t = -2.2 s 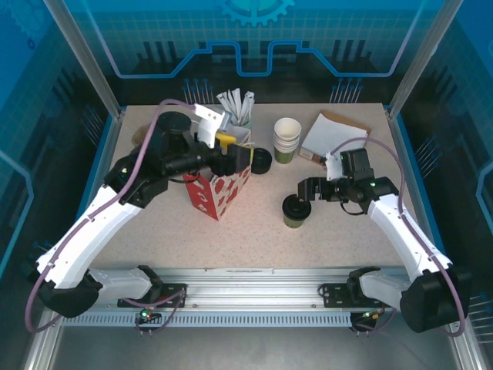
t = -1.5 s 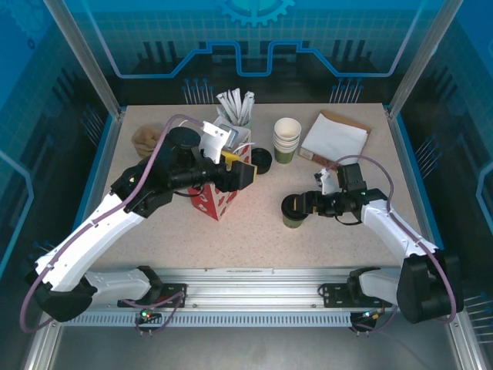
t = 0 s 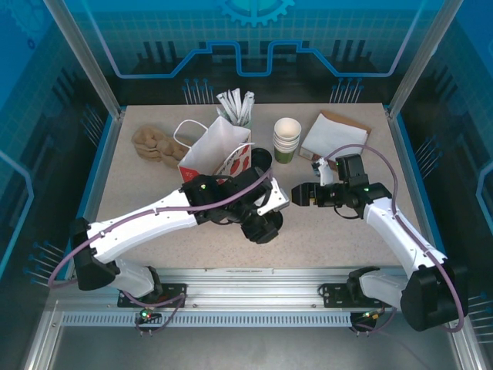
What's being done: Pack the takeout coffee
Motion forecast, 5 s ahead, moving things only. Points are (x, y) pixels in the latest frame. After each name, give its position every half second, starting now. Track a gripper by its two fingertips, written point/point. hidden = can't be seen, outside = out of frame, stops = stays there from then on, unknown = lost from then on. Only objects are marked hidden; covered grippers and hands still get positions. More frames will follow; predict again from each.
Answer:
robot's right gripper: (291, 195)/(306, 196) (301, 192)/(320, 193) (309, 199)/(332, 201) (310, 198)/(334, 201) (310, 198)/(334, 201) (311, 199)/(335, 201) (310, 200)/(333, 202) stops

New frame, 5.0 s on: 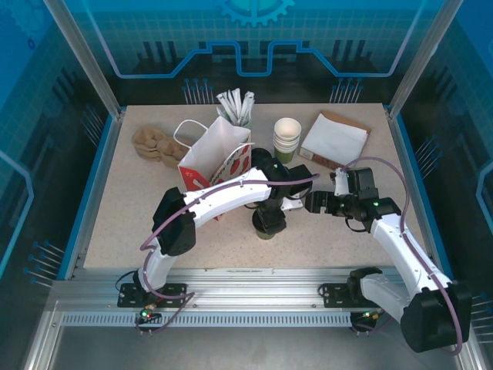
green cup with black lid: (265, 224) (265, 224) (274, 204) (267, 168) (230, 124) (208, 141) (206, 157) (205, 166) (205, 170) stops
robot's left gripper: (262, 210)/(270, 229) (262, 210)/(269, 228) (263, 200)/(272, 218) (260, 159)/(272, 180) (195, 111)/(214, 123) (190, 135)/(208, 145) (194, 147)/(211, 157) (195, 155)/(211, 165) (197, 158)/(212, 168) (198, 160)/(213, 170) (197, 163)/(212, 172)
robot's right gripper: (308, 201)/(331, 203) (307, 201)/(330, 203) (308, 196)/(331, 198) (313, 180)/(337, 181) (286, 180)/(310, 174) (283, 180)/(306, 174) (282, 183)/(305, 177) (283, 186)/(305, 179) stops

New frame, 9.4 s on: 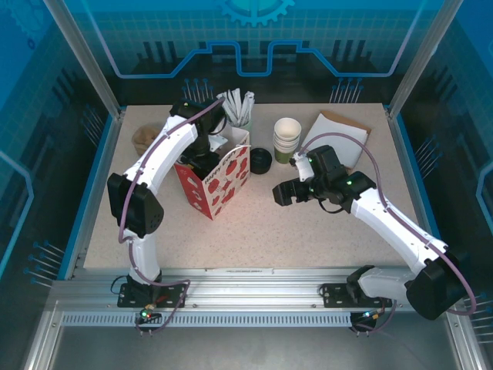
robot's left gripper: (196, 169)/(211, 178) (196, 171)/(211, 179) (196, 171)/(210, 180) (196, 174)/(210, 182) (197, 176)/(211, 184) (197, 177)/(211, 185) (198, 179)/(212, 187) (198, 179)/(212, 187) (198, 179)/(213, 187) (198, 176)/(216, 186) (198, 166)/(217, 177)

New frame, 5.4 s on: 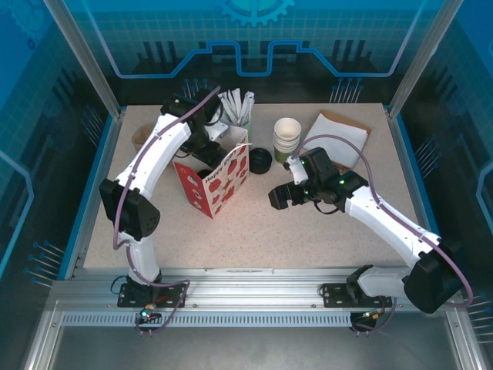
paper-wrapped straw: (246, 114) (246, 114) (246, 114) (246, 114) (246, 114) (246, 114) (247, 113) (249, 106) (254, 90) (226, 106) (223, 144)
robot's left gripper: (198, 156)/(218, 166) (193, 136)/(214, 147) (196, 118)/(219, 124) (203, 114)/(226, 118) (204, 115)/(227, 118) (205, 118)/(228, 121) (205, 120)/(227, 124) (199, 121)/(222, 125) (180, 126)/(204, 128) (176, 130)/(201, 132) (181, 138)/(204, 139)
robot's right gripper: (273, 198)/(294, 190) (275, 195)/(297, 187) (277, 152)/(301, 147) (250, 110)/(264, 109) (247, 103)/(257, 103) (251, 106)/(254, 106) (251, 107)/(252, 107) (257, 84)/(258, 84) (266, 71)/(267, 70) (231, 87)/(232, 86) (220, 122)/(226, 118)

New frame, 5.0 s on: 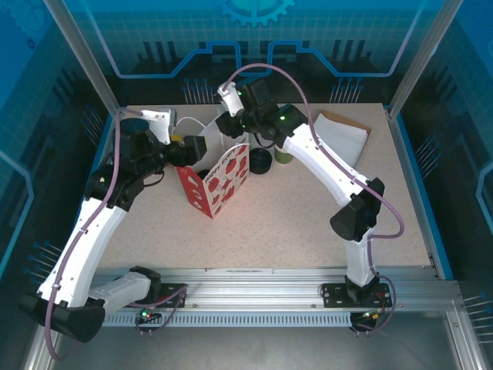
paper-wrapped straw: (223, 144) hidden hidden hidden hidden hidden hidden hidden hidden hidden (224, 156)
white napkin: (334, 140) (334, 140) (334, 140) (334, 140) (334, 140) (334, 140) (334, 140) (334, 137) (329, 119) (309, 103) (276, 108)
robot's left gripper: (181, 138)/(204, 139) (204, 139)/(223, 143) (235, 136)/(254, 144) (246, 138)/(265, 147) (249, 141)/(267, 150) (250, 144)/(268, 153) (250, 144)/(268, 154) (250, 144)/(268, 154) (249, 144)/(267, 154) (258, 128)/(277, 132) (267, 113)/(270, 112)
robot's right gripper: (219, 122)/(226, 118) (287, 118)/(306, 112) (325, 138)/(344, 141) (321, 134)/(339, 136) (322, 143)/(336, 145) (325, 143)/(333, 145) (326, 143)/(332, 144) (329, 137)/(332, 137) (339, 118)/(340, 118) (300, 113)/(301, 113) (278, 120)/(279, 120)

